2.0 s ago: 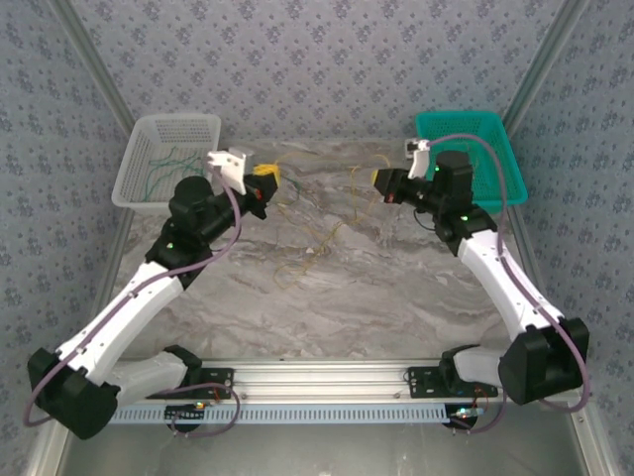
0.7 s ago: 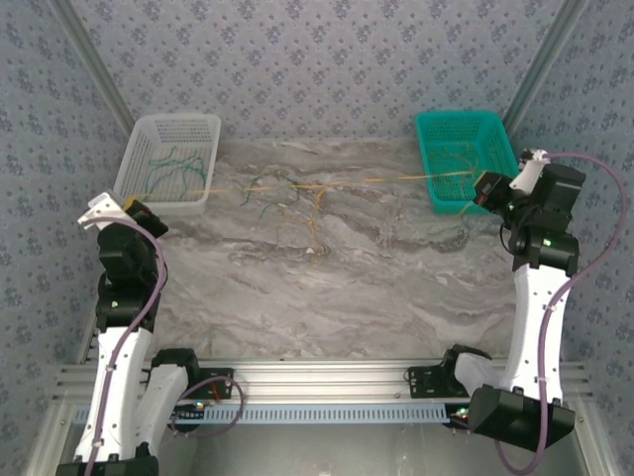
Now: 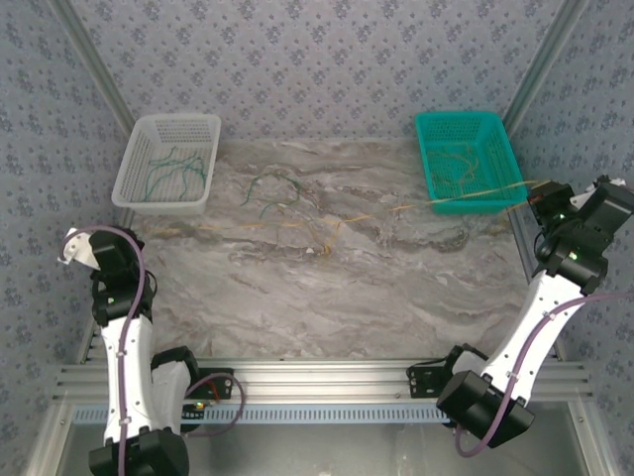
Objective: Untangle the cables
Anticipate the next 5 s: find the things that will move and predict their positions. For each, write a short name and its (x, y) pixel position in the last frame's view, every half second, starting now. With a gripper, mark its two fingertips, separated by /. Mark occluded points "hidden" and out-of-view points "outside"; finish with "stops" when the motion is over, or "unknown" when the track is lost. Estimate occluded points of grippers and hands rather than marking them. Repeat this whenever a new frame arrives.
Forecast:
yellow cable: (436, 203) (443, 209) (421, 218) (377, 235) (373, 238) (370, 245) (369, 247) (369, 247) (369, 247) (374, 245) (371, 253)
yellow cable: (248, 227) (251, 237) (277, 247) (291, 253) (308, 261) (296, 260) (292, 260) (292, 260) (292, 260) (290, 258) (287, 256)
robot's left gripper: (106, 243)/(107, 242) (104, 265)/(104, 264) (137, 240)/(138, 240) (243, 223)/(244, 223) (237, 250)/(253, 249) (187, 253)/(214, 244) (279, 223)/(305, 232) (333, 238)/(351, 256) (334, 250)/(345, 261) (331, 256)/(332, 257) (327, 246)/(327, 247)
robot's right gripper: (540, 188)/(541, 189) (555, 192)/(555, 193) (500, 185)/(500, 185) (399, 210)/(400, 210) (414, 216)/(415, 216) (433, 207)/(434, 207) (429, 203)/(429, 203) (428, 202)/(429, 203) (428, 205)/(429, 206) (428, 214)/(433, 218) (432, 216)/(456, 226)

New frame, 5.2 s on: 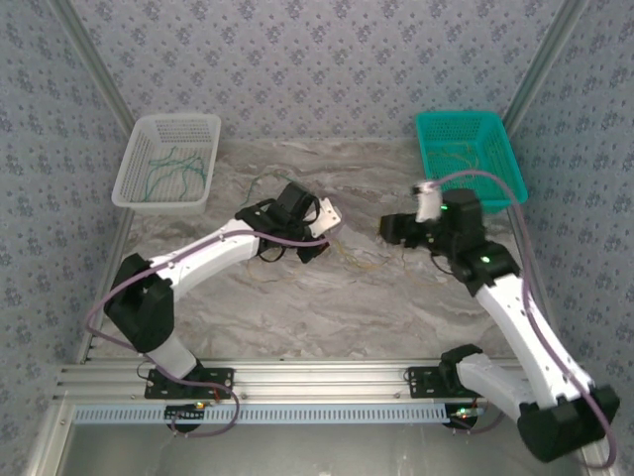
yellow cable: (369, 256) (347, 246) (340, 240) (337, 238) (334, 230) (353, 214) (414, 196) (425, 191) (398, 198) (385, 231) (382, 252)
yellow cable: (286, 256) (282, 255) (279, 250) (275, 249) (273, 243) (260, 224) (235, 237) (229, 255) (251, 256) (277, 266) (281, 273)
robot's left gripper: (325, 244)/(326, 245) (318, 227)/(319, 228) (299, 214)/(300, 214) (285, 203)/(286, 204) (281, 199)/(282, 200) (193, 191)/(194, 191) (144, 202)/(144, 201) (141, 207)/(141, 207) (223, 189)/(224, 189) (271, 212)/(271, 213) (273, 213)/(274, 213)
robot's right gripper: (380, 220)/(399, 218) (343, 247)/(358, 235) (338, 252)/(348, 242) (334, 257)/(346, 244) (334, 253)/(334, 253) (378, 223)/(378, 223) (453, 185)/(454, 185) (460, 178)/(460, 178) (419, 173)/(420, 172) (409, 209)/(410, 209) (390, 256)/(392, 256)

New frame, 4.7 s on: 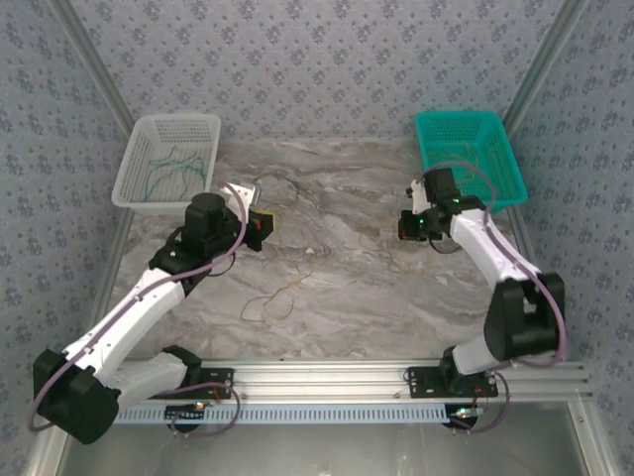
yellow cable: (382, 250) (382, 253) (379, 252) (376, 251) (365, 253) (366, 240) (371, 228) (421, 134) (464, 102) (455, 172) (457, 172)
robot's left gripper: (273, 216)/(274, 216) (272, 213)/(272, 213) (270, 212)/(270, 212) (270, 214)/(270, 214) (267, 214)/(268, 214) (261, 212)/(261, 212) (260, 213)/(260, 213) stops
robot's right gripper: (401, 232)/(402, 232) (379, 249)/(395, 247) (374, 244)/(402, 238) (370, 248)/(385, 244) (375, 244)/(376, 244) (382, 203)/(383, 203) (388, 210)/(389, 210) (431, 119)/(432, 119) (483, 75)/(485, 76) (470, 156)/(471, 156) (481, 157)/(482, 157)

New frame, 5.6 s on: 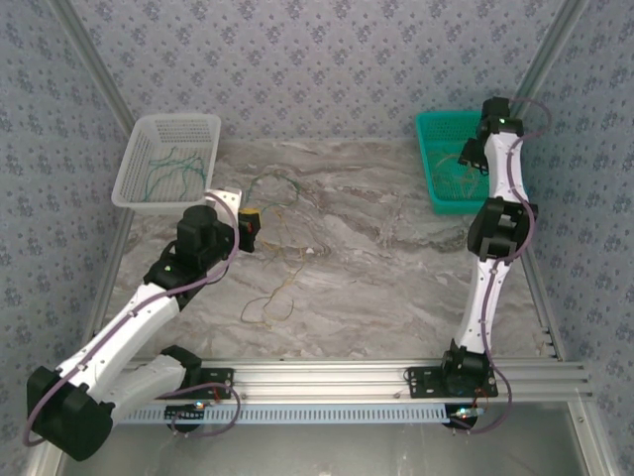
yellow cable: (278, 277) (278, 277) (278, 277) (279, 285) (279, 294) (279, 301) (278, 302) (277, 303) (283, 299) (309, 276) (342, 253)
robot's left gripper: (257, 212)/(258, 212) (261, 215)/(262, 215) (262, 215)/(262, 215) (273, 212)/(273, 212) (285, 249)/(286, 249) (278, 283)/(278, 283) (273, 286)/(274, 286) (272, 286)/(273, 286) (249, 268)/(262, 265) (231, 266)/(248, 262) (237, 265)/(252, 262)
robot's right gripper: (469, 163)/(489, 170) (477, 177)/(493, 181) (477, 181)/(497, 186) (444, 162)/(468, 168) (343, 247)/(360, 241) (318, 279)/(332, 258) (296, 306)/(306, 281) (282, 284)/(283, 282) (300, 279)/(300, 279) (324, 240)/(324, 240) (347, 230)/(348, 229)

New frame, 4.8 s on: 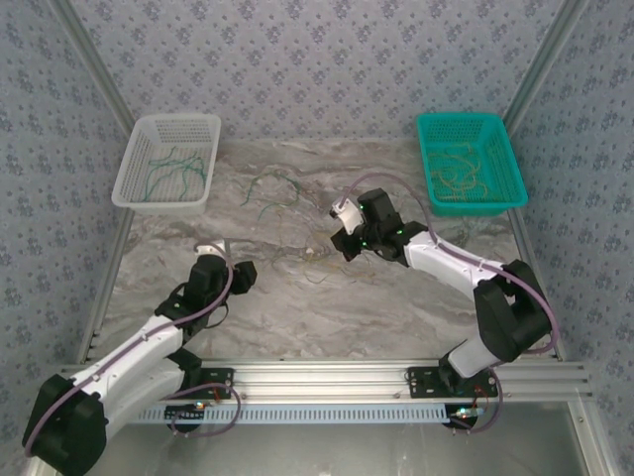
yellow cable: (325, 263) (384, 206) (455, 127) (462, 164) (455, 173) stops
green cable: (273, 191) (273, 191) (273, 191) (273, 191) (273, 191) (273, 191) (273, 191) (273, 191) (273, 191) (293, 189) (299, 199)
thin yellow cable: (288, 211) (288, 211) (288, 211) (288, 211) (288, 211) (288, 211) (288, 211) (288, 211) (288, 211) (300, 218) (306, 233)
robot's left gripper: (234, 268)/(250, 265) (245, 253)/(259, 251) (251, 249)/(264, 247) (251, 249)/(264, 246) (250, 248)/(264, 246) (249, 239)/(266, 237) (245, 212)/(268, 208) (258, 214)/(280, 215) (263, 218)/(264, 218) (279, 216)/(280, 216) (289, 225)/(290, 225)
robot's right gripper: (333, 238)/(334, 238) (386, 159)/(386, 159) (476, 94)/(477, 94) (490, 126)/(491, 126) (465, 154)/(474, 156) (463, 138)/(485, 143) (369, 176)/(390, 172) (360, 215)/(379, 207) (356, 220)/(375, 212) (342, 224)/(361, 216) (318, 233)/(337, 226)

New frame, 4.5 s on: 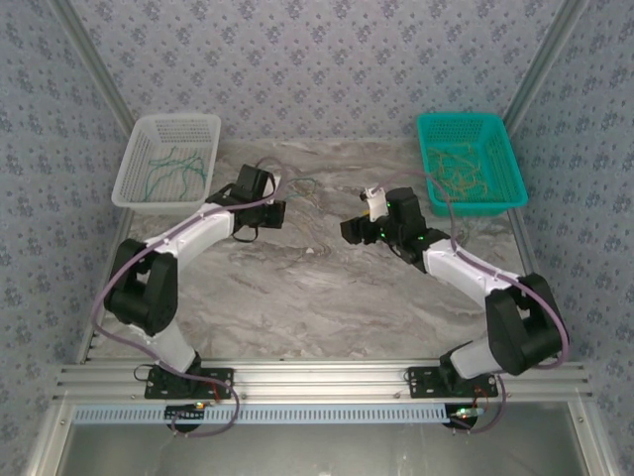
green cable: (293, 189) (299, 199) (288, 199) (278, 198) (272, 200) (271, 204) (266, 207) (258, 210) (197, 207) (196, 191) (230, 159)
thin yellow cable: (300, 218) (306, 233) (310, 232) (314, 231) (328, 225) (349, 215) (373, 210) (402, 210) (458, 243) (428, 228) (424, 227)
robot's left gripper: (279, 215)/(280, 216) (289, 226)/(290, 226) (292, 223)/(293, 223) (269, 216)/(269, 216) (240, 211)/(240, 211) (221, 217)/(222, 217) (202, 222)/(202, 222) (181, 223)/(181, 223) (162, 234)/(163, 233) (185, 202)/(186, 201) (195, 154)/(196, 154)
robot's right gripper: (342, 224)/(362, 216) (319, 233)/(337, 226) (303, 226)/(320, 221) (313, 225)/(314, 224) (333, 222)/(334, 222) (362, 211)/(363, 211) (401, 209)/(402, 209) (439, 211)/(439, 211) (465, 223)/(466, 223) (428, 217)/(429, 218) (421, 217)/(422, 217)

